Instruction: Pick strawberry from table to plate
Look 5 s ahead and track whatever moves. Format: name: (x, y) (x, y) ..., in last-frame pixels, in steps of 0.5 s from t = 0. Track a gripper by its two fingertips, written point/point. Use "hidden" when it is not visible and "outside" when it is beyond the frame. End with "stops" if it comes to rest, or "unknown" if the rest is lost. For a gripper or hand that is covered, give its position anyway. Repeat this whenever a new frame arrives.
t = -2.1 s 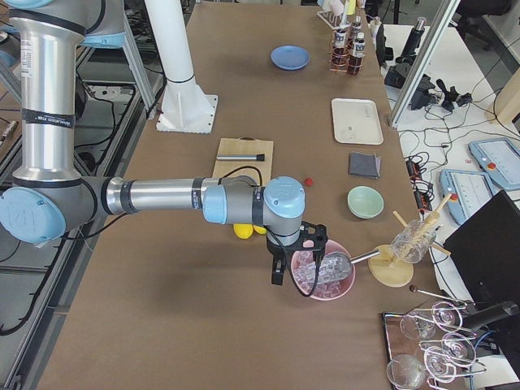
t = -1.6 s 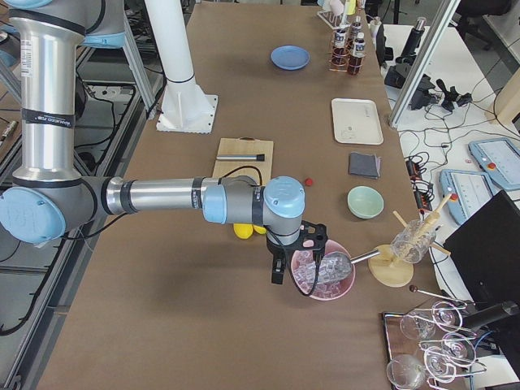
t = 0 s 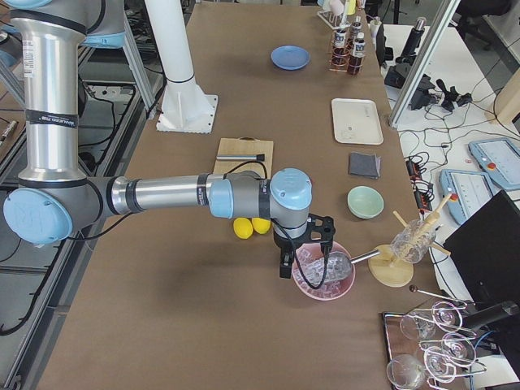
robot's left gripper: outside outside outside outside outside outside outside outside outside (305, 0)/(301, 7) (309, 10)/(304, 17)
robot's right gripper: (290, 244)/(287, 273) (291, 243)/(287, 272) (288, 242)/(284, 271) (290, 238)/(287, 267) (289, 238)/(286, 267) (289, 236)/(286, 265) (292, 233)/(289, 262) (292, 232)/(290, 261) (291, 228)/(289, 257) (294, 216)/(293, 245) (301, 207)/(301, 235)

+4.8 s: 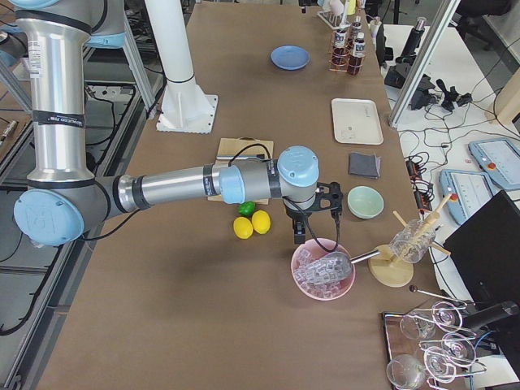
blue plate: (290, 58) (290, 58) (290, 58) (290, 58) (290, 58) (290, 58) (290, 59) (292, 65) (293, 70) (292, 78) (283, 94)
robot's left gripper: (308, 7)/(303, 13) (308, 17)/(304, 22) (303, 25)/(300, 31) (296, 37)/(293, 42) (292, 43)/(289, 48) (292, 44)/(289, 49) (292, 49)/(291, 50) (289, 51)/(289, 51) (296, 45)/(295, 45) (293, 69)/(293, 69) (276, 91)/(276, 91)
robot's right gripper: (299, 210)/(299, 238) (302, 209)/(303, 237) (304, 205)/(304, 232) (305, 198)/(304, 224) (304, 198)/(303, 224) (303, 198)/(301, 224) (301, 199)/(300, 225) (299, 202)/(297, 228) (294, 206)/(292, 232) (288, 210)/(286, 237) (290, 210)/(287, 237)

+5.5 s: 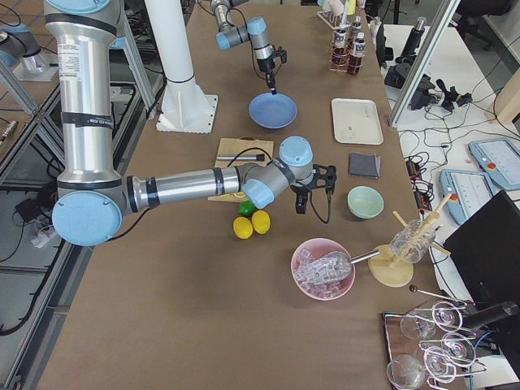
red strawberry: hidden hidden (309, 182) (309, 182) (309, 182) (311, 179) (312, 176) (312, 168) (305, 138) (289, 122) (274, 107)
robot's left gripper: (274, 94)/(274, 94) (273, 95)/(273, 95) (272, 97)/(272, 97) (272, 92)/(271, 97) (272, 86)/(270, 94) (272, 86)/(270, 94) (272, 86)/(270, 93) (280, 79)/(278, 86) (299, 58)/(296, 68) (311, 39)/(310, 50) (312, 25)/(312, 35)
robot's right gripper: (306, 186)/(303, 209) (311, 171)/(308, 191) (308, 166)/(305, 185) (307, 165)/(305, 184) (309, 169)/(307, 186) (308, 171)/(307, 187) (309, 177)/(308, 185) (315, 166)/(314, 171) (307, 136)/(306, 141) (287, 109)/(287, 113) (271, 99)/(271, 103)

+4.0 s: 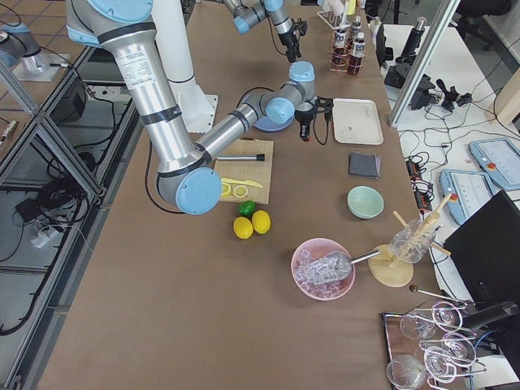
red strawberry: (305, 139) (290, 123) (275, 107) (271, 106) (271, 110) (271, 114) stops
robot's left gripper: (298, 59)/(295, 69) (310, 40)/(309, 50) (312, 26)/(313, 36) (301, 16)/(300, 25) (295, 6)/(295, 14) (295, 4)/(295, 12) (295, 3)/(295, 11) (296, 1)/(295, 9) outside outside outside
robot's right gripper: (308, 137)/(307, 142) (288, 110)/(288, 115) (271, 99)/(271, 103) (275, 104)/(276, 108) (277, 111)/(277, 115) (271, 113)/(272, 117) (272, 108)/(272, 117) (285, 97)/(285, 113) (303, 136)/(305, 155) (303, 201)/(302, 226) (294, 243)/(293, 272)

